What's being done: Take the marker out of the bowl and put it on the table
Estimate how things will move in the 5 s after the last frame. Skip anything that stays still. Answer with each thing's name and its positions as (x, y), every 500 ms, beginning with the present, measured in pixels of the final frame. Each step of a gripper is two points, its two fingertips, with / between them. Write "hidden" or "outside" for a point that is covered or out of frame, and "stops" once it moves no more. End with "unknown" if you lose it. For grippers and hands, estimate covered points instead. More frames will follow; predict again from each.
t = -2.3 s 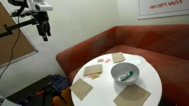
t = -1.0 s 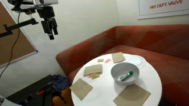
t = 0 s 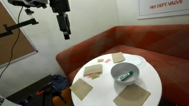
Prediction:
gripper: (68, 39)/(70, 35) (88, 41)/(85, 37) (105, 46)/(99, 42) (113, 49)/(105, 45) (115, 51)/(107, 46) (120, 59)/(111, 54) (127, 64)/(116, 59) (130, 69)/(119, 64) (130, 73)/(120, 67) (130, 77)/(119, 71) (128, 79)/(121, 75)

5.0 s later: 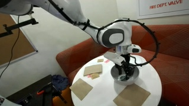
green and white marker: (126, 76) (125, 75) (123, 68) (111, 65) (99, 66) (92, 75) (95, 81) (98, 87) (102, 91) (104, 94) (105, 97)
gripper: (128, 79)/(121, 75) (125, 78)/(123, 76) (124, 70)/(122, 68) (113, 64)/(111, 63) (98, 67)/(96, 67) (92, 76)/(91, 75) (94, 84)/(93, 82) (97, 90)/(96, 87) (100, 93)/(99, 90) (104, 92)/(100, 83) (102, 83)/(98, 73)

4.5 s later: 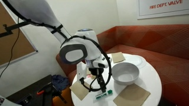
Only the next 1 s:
green and white marker: (104, 95) (105, 97) (105, 99)
gripper: (104, 92)/(100, 82) (102, 82)/(97, 73) (101, 73)/(96, 64)

